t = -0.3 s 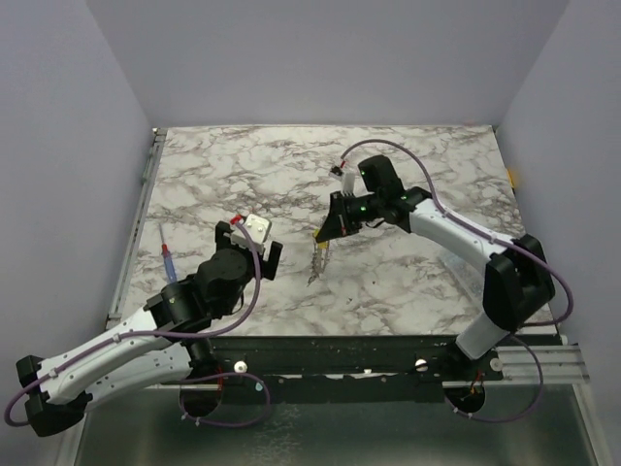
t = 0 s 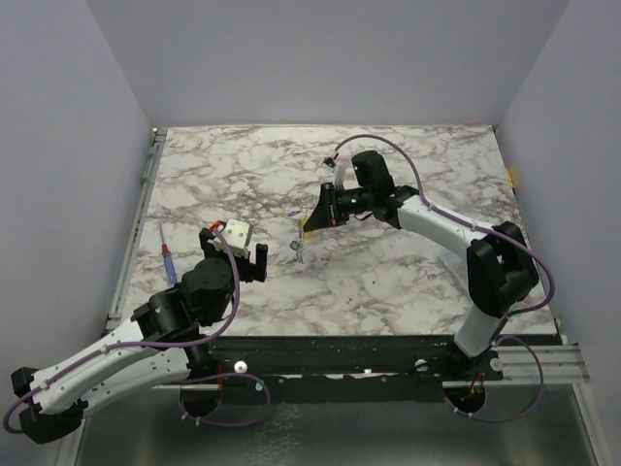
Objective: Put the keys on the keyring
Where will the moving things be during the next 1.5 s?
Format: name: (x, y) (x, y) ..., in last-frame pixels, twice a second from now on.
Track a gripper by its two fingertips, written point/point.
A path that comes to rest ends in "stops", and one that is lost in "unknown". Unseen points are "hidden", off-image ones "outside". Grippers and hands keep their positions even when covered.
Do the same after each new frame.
robot's left gripper: (234, 235)/(266, 245) (242, 235)/(274, 246) (260, 236)/(292, 248) (259, 220)/(293, 230)
robot's right gripper: (305, 228)/(307, 228) (348, 249)/(360, 252) (362, 226)/(378, 226) (388, 213)/(419, 219)

